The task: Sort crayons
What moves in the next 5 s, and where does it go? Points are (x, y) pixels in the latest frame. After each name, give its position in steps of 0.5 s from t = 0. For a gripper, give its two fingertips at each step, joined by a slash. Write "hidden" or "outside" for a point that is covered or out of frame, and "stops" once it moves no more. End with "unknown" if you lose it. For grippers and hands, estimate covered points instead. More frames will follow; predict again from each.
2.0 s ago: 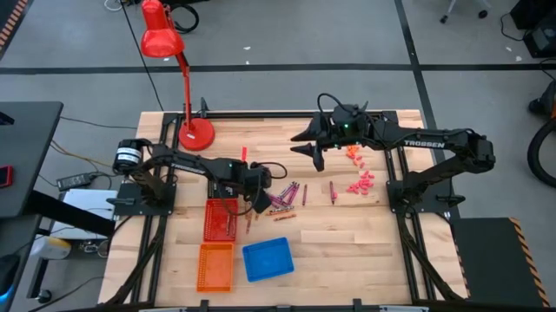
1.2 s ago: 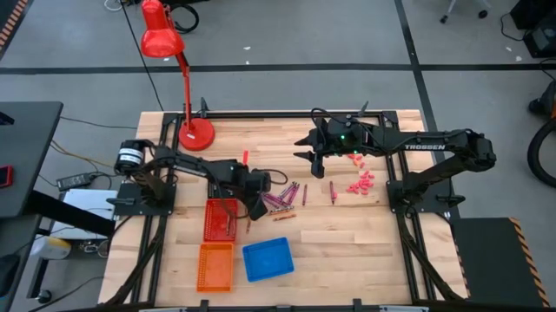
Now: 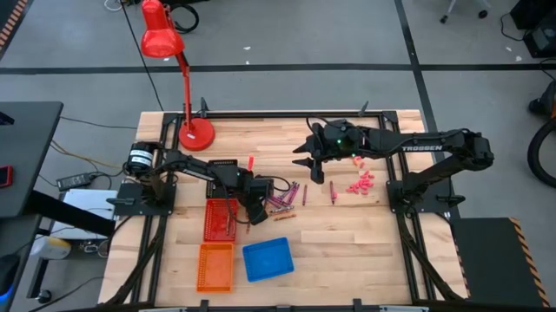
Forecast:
robot's left gripper: (255, 202)/(258, 208) (255, 204)/(258, 210) (254, 201)/(258, 206) (256, 196)/(261, 200) (253, 192)/(259, 196) (250, 191)/(256, 195) (253, 194)/(259, 197) (252, 194)/(257, 198) (251, 194)/(256, 198) (253, 196)/(253, 196) (258, 190)/(258, 191)

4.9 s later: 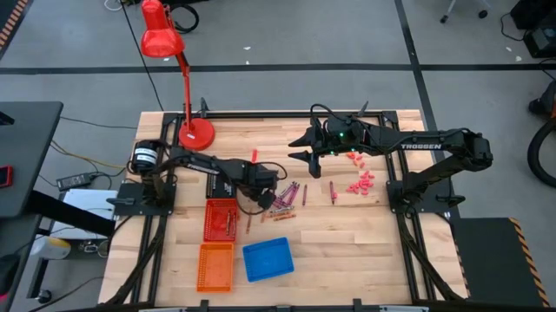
robot's left gripper: (256, 192)/(257, 192) (260, 185)/(261, 185) (238, 174)/(238, 175) (225, 171)/(226, 172) (222, 176)/(224, 177) (220, 182)/(222, 183) (221, 182)/(226, 184) (229, 180)/(236, 185) (264, 184)/(269, 189) (261, 199)/(267, 202) (257, 195)/(263, 199)
robot's right gripper: (288, 155)/(289, 146) (290, 155)/(290, 147) (290, 155)/(290, 147) (289, 154)/(290, 146) (290, 154)/(290, 145) (290, 154)/(291, 146) (290, 154)/(291, 146) (291, 156)/(291, 148) (296, 154)/(298, 146) (300, 158)/(302, 150) (298, 159)/(299, 151)

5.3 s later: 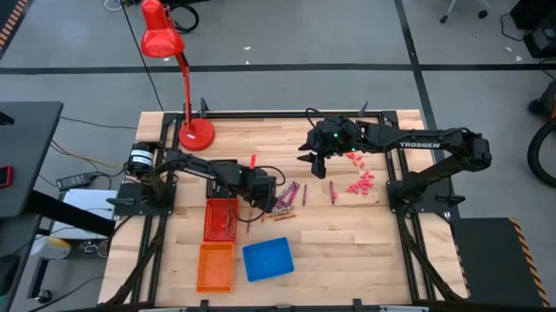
robot's left gripper: (255, 194)/(261, 198) (256, 199)/(262, 204) (253, 201)/(258, 205) (255, 203)/(255, 204) (255, 198)/(255, 199) (249, 186)/(250, 186) (224, 181)/(225, 182) (220, 185)/(221, 186) (220, 186)/(224, 188) (228, 184)/(233, 186) (259, 177)/(264, 180)

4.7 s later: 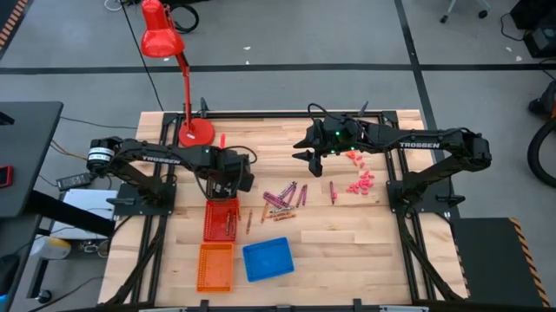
robot's left gripper: (232, 181)/(238, 182) (271, 177)/(275, 181) (280, 183)/(284, 187) (284, 183)/(287, 188) (287, 183)/(289, 188) (284, 185)/(287, 189) (277, 187)/(278, 189) (277, 187)/(278, 188) (273, 182)/(274, 182) (255, 177)/(256, 177) (225, 179)/(227, 180)
robot's right gripper: (293, 156)/(294, 148) (294, 157)/(295, 149) (302, 161)/(304, 154) (306, 164)/(308, 157) (306, 163)/(308, 156) (305, 163)/(307, 155) (303, 161)/(305, 154) (303, 161)/(305, 154) (304, 161)/(305, 153) (306, 155)/(308, 147) (306, 154)/(307, 146)

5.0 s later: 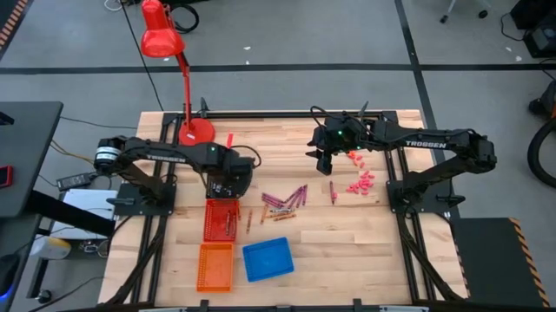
robot's left gripper: (225, 179)/(227, 180) (221, 183)/(223, 183) (217, 184)/(219, 185) (230, 180)/(236, 183) (263, 180)/(267, 185) (278, 186)/(279, 193) (267, 188)/(269, 194) (258, 186)/(260, 192) (249, 177)/(251, 183) (245, 173)/(247, 180) (253, 188)/(253, 195)
robot's right gripper: (306, 154)/(307, 146) (305, 153)/(306, 145) (304, 152)/(305, 144) (303, 153)/(305, 145) (304, 154)/(306, 147) (309, 170)/(310, 163) (326, 184)/(331, 179) (331, 190)/(337, 186) (328, 188)/(334, 184) (328, 188)/(331, 186) (319, 189)/(320, 189)

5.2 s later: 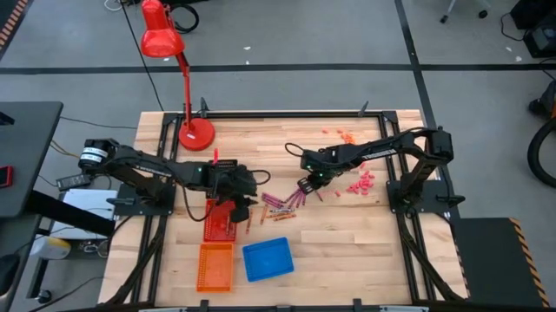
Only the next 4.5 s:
pink crayon: (316, 192) (290, 178) (276, 175) (269, 172) (268, 171) (268, 168) (268, 166) (259, 179) hidden hidden
robot's left gripper: (258, 197)/(258, 203) (267, 194)/(269, 199) (273, 189)/(274, 194) (278, 179)/(279, 184) (279, 173)/(280, 177) (280, 172)/(280, 172) (279, 173)/(279, 174) (258, 201)/(259, 202) (243, 237)/(244, 237) (233, 258)/(234, 258)
robot's right gripper: (311, 187)/(312, 186) (277, 172)/(278, 171) (269, 170)/(269, 169) (267, 167)/(267, 166) (266, 165)/(266, 164) (266, 164)/(267, 162) (271, 159)/(272, 153) (287, 156)/(290, 150) (287, 167)/(289, 160) (289, 177)/(288, 169)

